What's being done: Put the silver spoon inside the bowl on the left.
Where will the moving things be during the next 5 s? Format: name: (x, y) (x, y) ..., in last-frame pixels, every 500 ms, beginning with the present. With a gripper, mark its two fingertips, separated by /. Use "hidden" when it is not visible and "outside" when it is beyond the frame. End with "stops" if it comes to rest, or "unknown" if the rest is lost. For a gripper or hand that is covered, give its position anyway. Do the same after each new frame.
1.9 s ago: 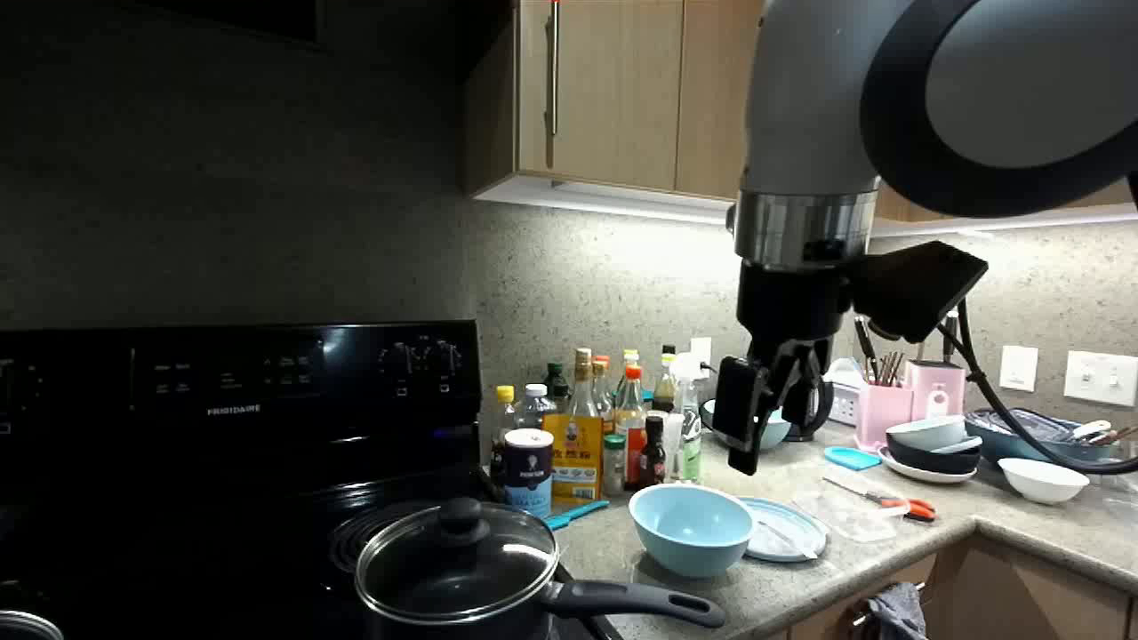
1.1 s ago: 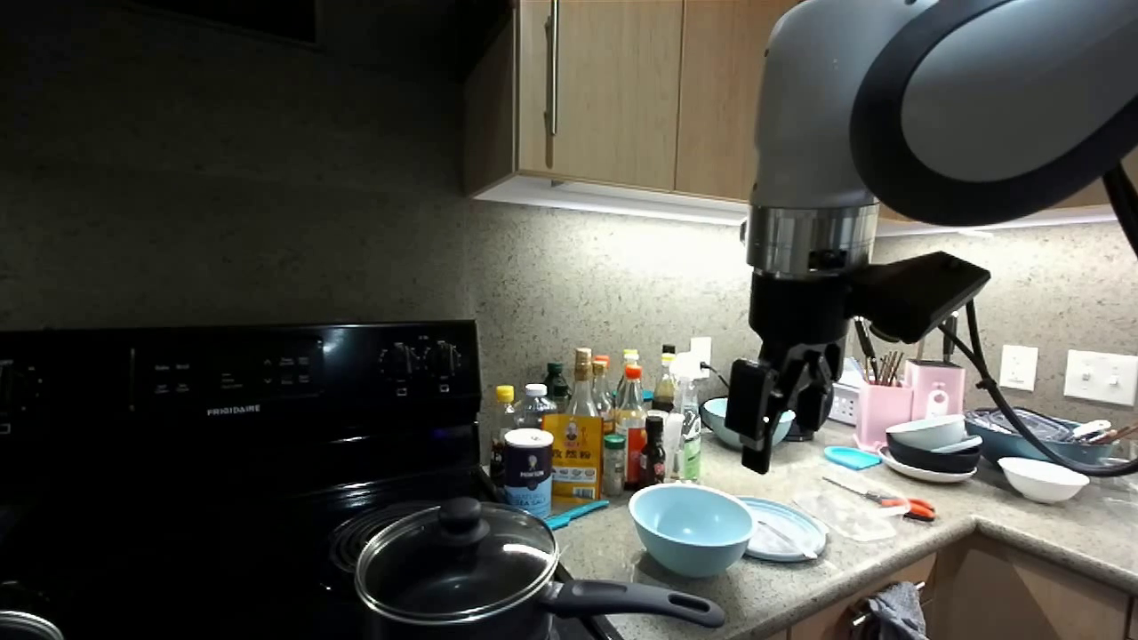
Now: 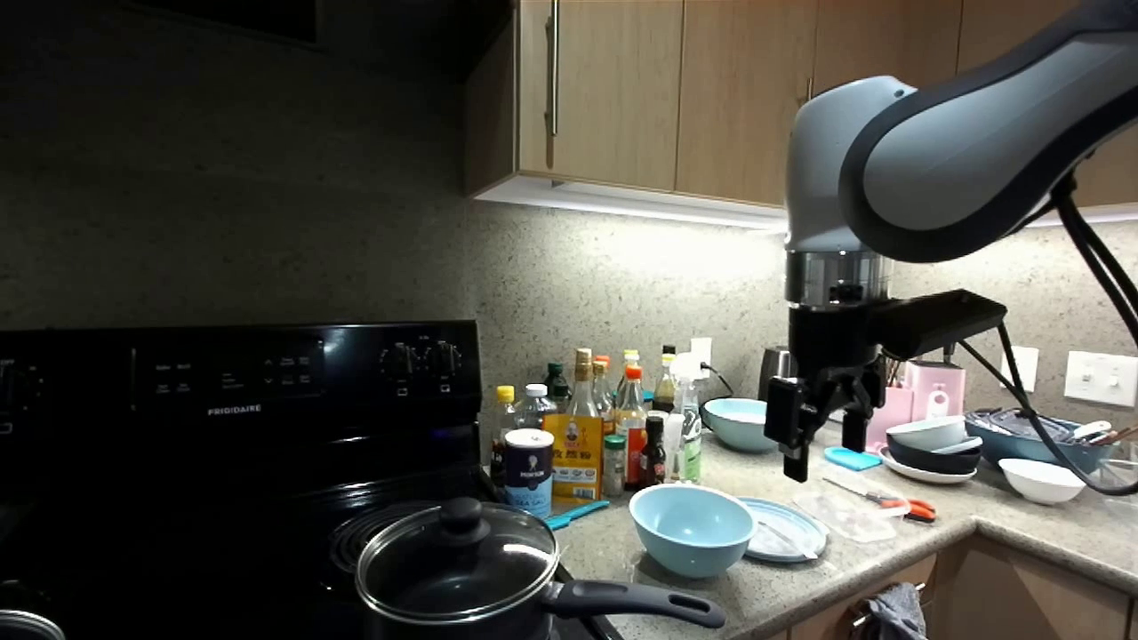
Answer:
gripper: (851, 450)/(796, 477) (939, 497)/(879, 513) (936, 507)/(876, 520) (907, 491)/(853, 503) (879, 474)/(832, 489) (863, 471)/(821, 487) (818, 467)/(787, 484) (812, 480)/(777, 492) (819, 514)/(773, 521) stops

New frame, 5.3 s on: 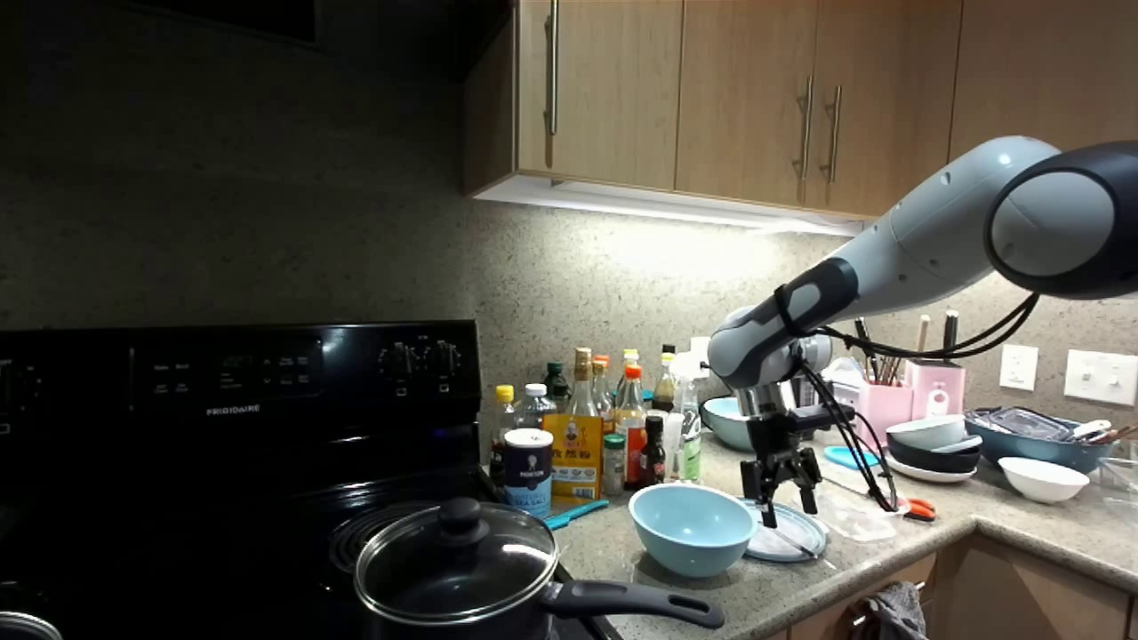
silver spoon: (788, 539) (788, 539) (788, 539) (788, 539) (788, 539) (785, 535) (773, 511) (759, 480) (747, 471) (736, 468) (726, 487)
gripper: (811, 515)/(773, 529) (812, 522)/(775, 535) (792, 515)/(756, 530) (797, 520)/(761, 534) (807, 538)/(775, 551) (800, 539)/(785, 546) (792, 525)/(788, 527) (776, 485)/(772, 486) (749, 457)/(745, 458) (770, 479)/(767, 481) (768, 483)/(765, 486)

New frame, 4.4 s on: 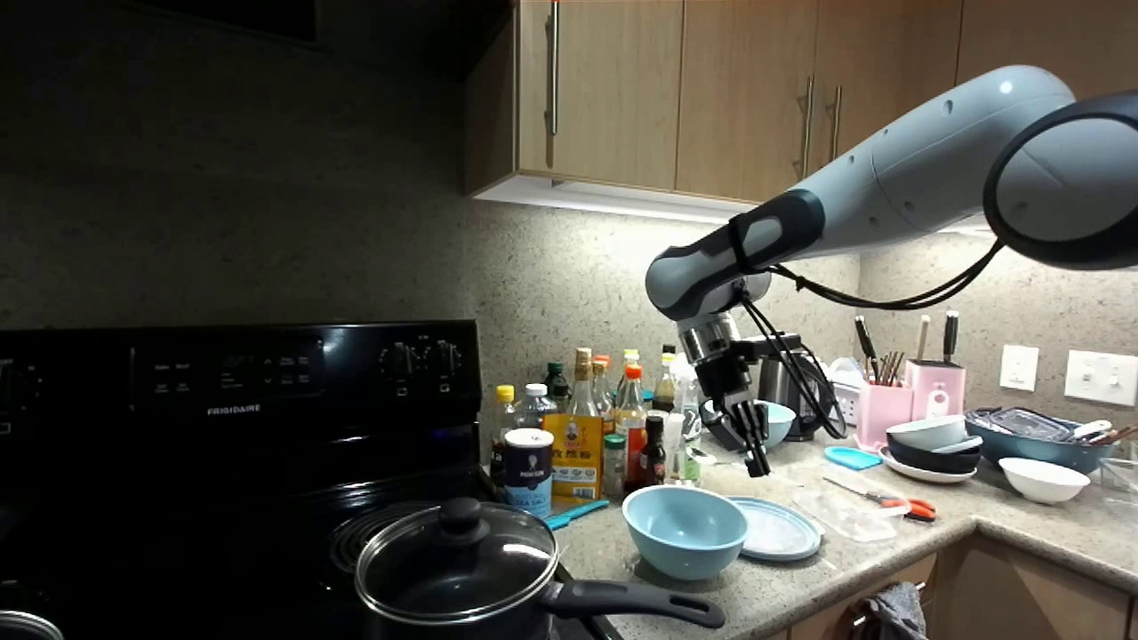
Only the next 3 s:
silver spoon: (738, 464) (728, 483) (717, 502) (707, 519) (713, 521) (725, 532) (725, 532)
gripper: (763, 474)/(759, 477) (773, 481)/(769, 483) (748, 510)/(745, 513) (738, 524)/(735, 527) (731, 509)/(724, 518) (728, 486)/(709, 508) (729, 483)/(706, 509)

